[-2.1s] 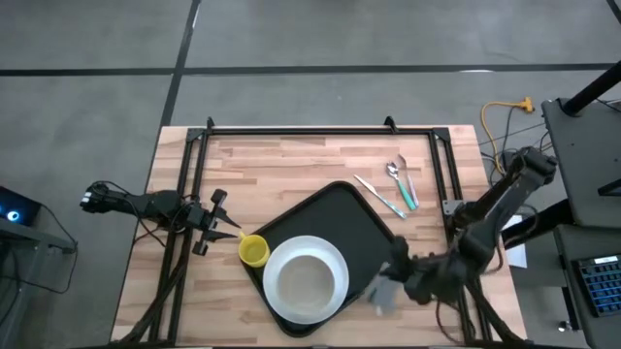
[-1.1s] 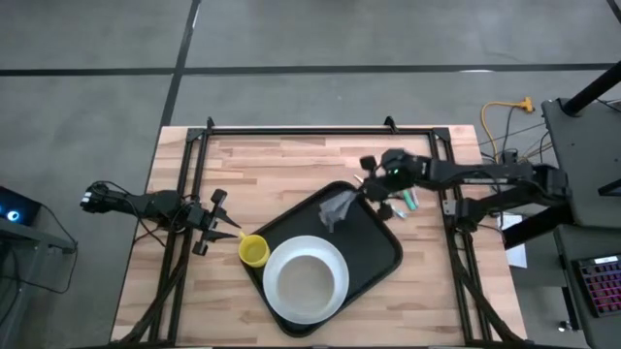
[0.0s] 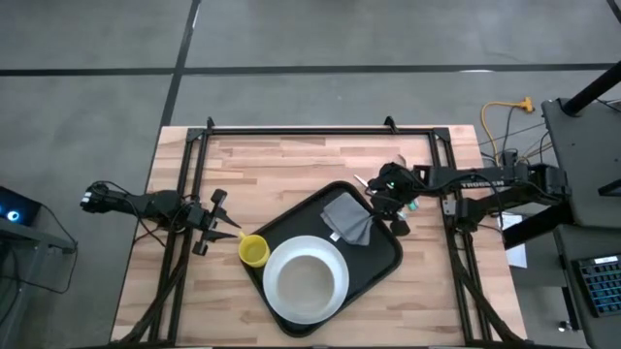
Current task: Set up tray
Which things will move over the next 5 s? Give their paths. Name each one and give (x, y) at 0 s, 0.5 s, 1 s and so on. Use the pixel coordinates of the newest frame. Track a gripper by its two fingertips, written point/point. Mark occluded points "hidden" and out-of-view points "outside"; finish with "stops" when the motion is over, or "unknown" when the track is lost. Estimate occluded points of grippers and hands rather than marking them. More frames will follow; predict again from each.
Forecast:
gray cloth napkin: (347, 219) (352, 223) (358, 229) stops
robot's right gripper: (369, 221)/(369, 221) (371, 231)/(369, 228) (386, 248)/(379, 238) (384, 248)/(377, 237) (377, 222)/(375, 210) (372, 205)/(373, 192) (371, 168)/(378, 156) (395, 151)/(405, 144) (402, 152)/(412, 146) (402, 159)/(411, 153) (402, 161)/(412, 157)

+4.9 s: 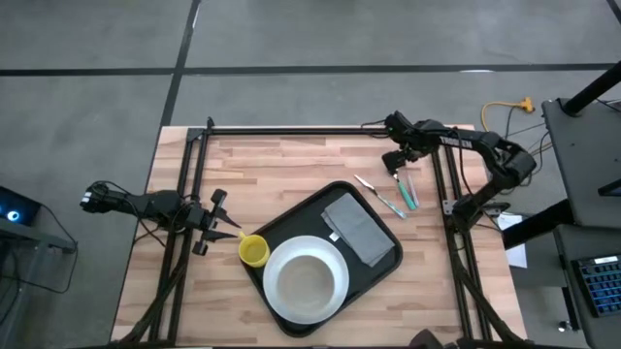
robot's right gripper: (402, 161)/(412, 156) (398, 161)/(408, 157) (398, 162)/(409, 158) (399, 164)/(410, 161) (399, 164)/(410, 161) (399, 165)/(409, 162) (408, 161)/(418, 156) (410, 163)/(420, 159) (412, 172)/(423, 168) stops

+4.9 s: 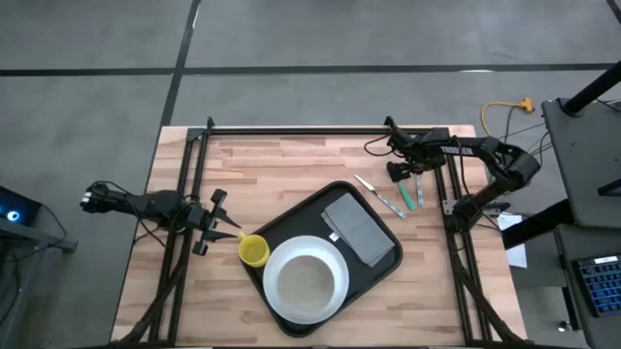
fork with patterned handle: (417, 180) (416, 182) (415, 183) (410, 183) (413, 184) (414, 187) (407, 199) (399, 208) (384, 214) (372, 226) (367, 229)
robot's right gripper: (410, 176)/(420, 172) (407, 180)/(417, 177) (409, 183)/(419, 180) (412, 183)/(415, 182) (415, 180)/(415, 180) (413, 180)/(413, 180) (403, 196)/(403, 196) (393, 204)/(393, 204) (377, 212)/(377, 211) (364, 224)/(364, 224) (361, 228)/(361, 228)

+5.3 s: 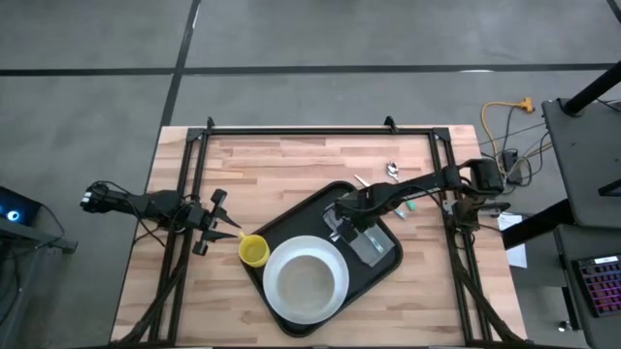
robot's right gripper: (361, 224)/(361, 224) (362, 227)/(362, 227) (361, 227)/(362, 227) (360, 228)/(363, 225) (350, 226)/(353, 223) (350, 218)/(352, 215) (361, 201)/(364, 198) (388, 183)/(392, 181) (399, 184)/(402, 182) (400, 180)/(404, 178) (405, 181)/(411, 176)

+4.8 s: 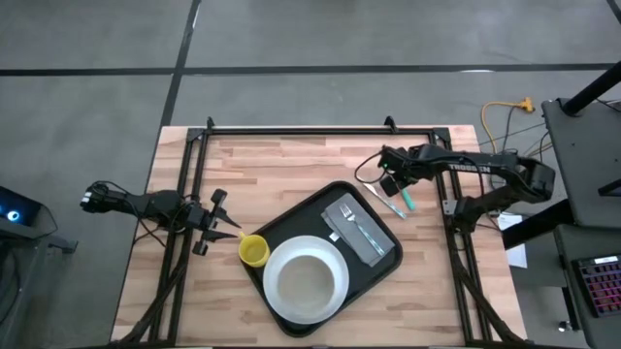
spoon with teal handle: (401, 186) (401, 186) (401, 186) (399, 187) (396, 188) (388, 192) (379, 201) (374, 217) (368, 230) (362, 236) (358, 239)
robot's right gripper: (403, 178)/(408, 175) (398, 183)/(406, 178) (398, 188)/(405, 183) (399, 190)/(404, 187) (398, 186)/(399, 186) (391, 188)/(392, 187) (379, 201)/(380, 199) (375, 215)/(377, 214) (365, 226)/(367, 225) (361, 234)/(362, 233) (353, 238)/(354, 237)

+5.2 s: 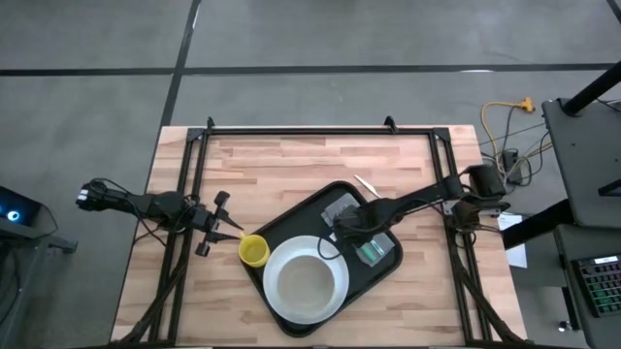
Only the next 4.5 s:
robot's right gripper: (356, 239)/(358, 237) (357, 238)/(359, 236) (357, 237)/(360, 234) (352, 237)/(355, 233) (343, 232)/(345, 228) (362, 208)/(363, 205) (372, 204)/(373, 201) (383, 203)/(385, 201) stops

